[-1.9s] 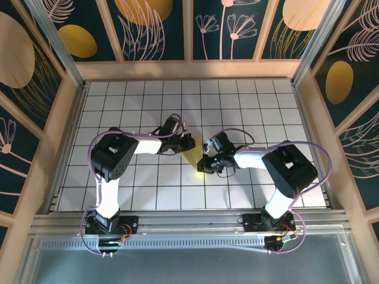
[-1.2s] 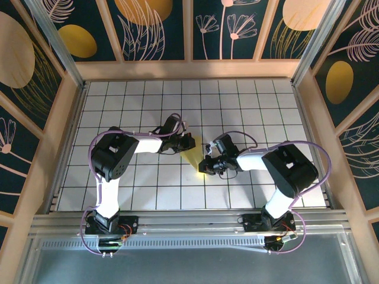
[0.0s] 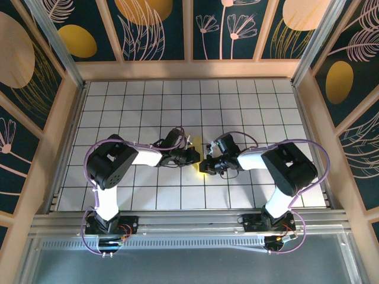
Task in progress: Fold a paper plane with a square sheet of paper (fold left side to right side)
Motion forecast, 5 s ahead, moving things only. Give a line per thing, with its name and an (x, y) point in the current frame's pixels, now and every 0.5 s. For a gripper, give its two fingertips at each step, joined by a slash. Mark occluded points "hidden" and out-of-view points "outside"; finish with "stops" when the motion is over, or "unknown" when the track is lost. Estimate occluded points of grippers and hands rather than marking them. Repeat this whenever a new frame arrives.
yellow folded paper: (192, 153) (193, 153) (197, 151) (198, 150) (197, 150) (197, 150) (197, 146) (197, 134) (196, 118) (195, 111) (199, 110)
robot's left gripper: (200, 160)/(200, 160) (201, 160)/(201, 160) (202, 158)/(202, 158) (197, 149)/(197, 149) (189, 133)/(192, 133) (179, 132)/(183, 131) (176, 132)/(183, 130) (175, 116)/(181, 114) (193, 117)/(195, 116) (197, 117)/(197, 117) (199, 115)/(199, 115)
robot's right gripper: (199, 171)/(199, 171) (199, 172)/(199, 172) (199, 171)/(199, 171) (199, 171)/(199, 171) (197, 165)/(201, 166) (200, 153)/(208, 154) (202, 151)/(202, 151) (208, 123)/(208, 123) (204, 120)/(204, 120) (204, 121)/(204, 120) (211, 125)/(215, 123)

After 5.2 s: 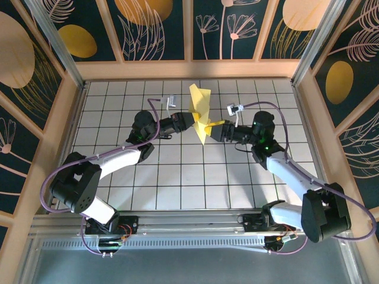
yellow folded paper: (201, 110) (200, 111) (203, 105) (203, 122) (207, 139) (207, 139) (207, 139) (207, 139) (207, 139) (206, 140) (203, 144)
robot's left gripper: (200, 115)/(200, 115) (201, 115)/(201, 115) (175, 106)/(181, 106) (142, 116)/(152, 113) (140, 118)/(150, 115) (156, 122)/(167, 119) (174, 133)/(183, 129) (184, 142)/(192, 137) (192, 138)/(198, 134) (198, 133)/(199, 133) (193, 133)/(193, 133)
robot's right gripper: (205, 129)/(209, 126) (203, 122)/(204, 121) (206, 115)/(206, 115) (208, 127)/(208, 127) (203, 146)/(209, 141) (209, 128)/(225, 127) (234, 127)/(248, 137) (238, 134)/(247, 146) (239, 133)/(249, 145) (240, 134)/(248, 144) (216, 141)/(223, 144)

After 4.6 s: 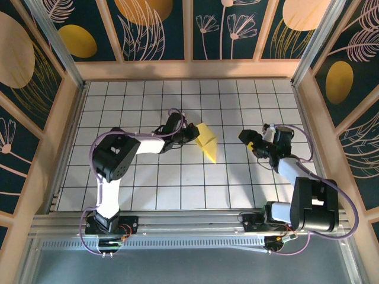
yellow folded paper: (205, 141) (202, 145) (199, 149) (197, 151) (198, 151) (199, 151) (198, 150) (199, 151) (200, 152) (201, 153) (205, 153)
robot's left gripper: (198, 132)/(198, 132) (194, 135)/(194, 135) (194, 139)/(194, 139) (192, 141)/(192, 141) (180, 138)/(186, 139) (189, 155)/(197, 161) (196, 161)/(206, 170) (193, 160)/(199, 165) (195, 162)/(196, 162) (199, 164)/(199, 164) (207, 161)/(207, 161)
robot's right gripper: (238, 135)/(246, 144) (212, 142)/(218, 144) (203, 141)/(207, 141) (205, 136)/(206, 135) (207, 131)/(207, 131) (210, 135)/(210, 135) (210, 135)/(210, 135) (210, 136)/(210, 136) (211, 136)/(211, 136) (231, 123)/(237, 127) (232, 134)/(239, 138)

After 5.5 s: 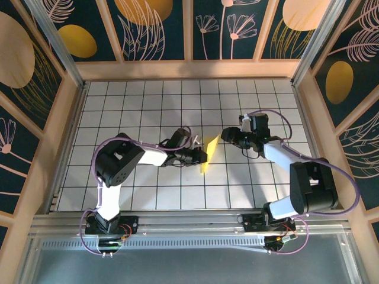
robot's left gripper: (208, 160)/(208, 160) (207, 160)/(207, 160) (208, 158)/(208, 158) (208, 158)/(208, 158) (208, 158)/(208, 158) (206, 158)/(208, 155) (205, 153)/(207, 151) stops
robot's right gripper: (221, 135)/(228, 139) (214, 140)/(220, 143) (210, 143)/(216, 146) (208, 144)/(215, 148) (207, 146)/(213, 149) (206, 146)/(213, 149) (207, 145)/(213, 149) (207, 146)/(213, 149) (206, 146)/(213, 149) (207, 144)/(213, 147) (211, 143)/(218, 147)

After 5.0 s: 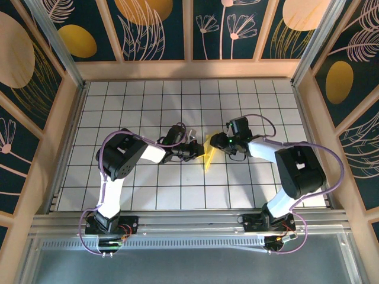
robot's left gripper: (205, 153)/(205, 153) (205, 153)/(205, 153) (205, 153)/(205, 153) (206, 153)/(206, 153) (206, 153)/(206, 153) (206, 153)/(207, 152) (202, 144)/(203, 144) (209, 155)/(210, 155) (208, 160)/(208, 160) stops
robot's right gripper: (211, 143)/(218, 147) (211, 138)/(214, 140) (210, 143)/(212, 144) (212, 144)/(213, 145) (213, 146)/(214, 146) (213, 147)/(213, 147) (213, 147)/(213, 147) (213, 147)/(213, 147) (213, 147)/(213, 147) (213, 147)/(213, 147) (213, 143)/(213, 143)

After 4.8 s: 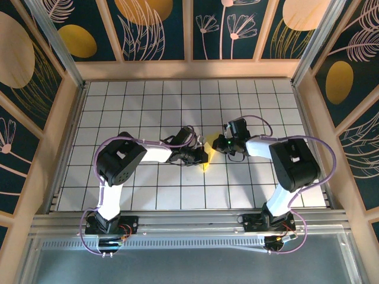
robot's right gripper: (213, 147)/(213, 147) (210, 150)/(210, 150) (209, 152)/(209, 152) (212, 149)/(212, 149) (218, 140)/(218, 140) (223, 131)/(224, 131) (220, 134)/(220, 134) (208, 149)/(208, 149) (208, 153)/(208, 153) stops

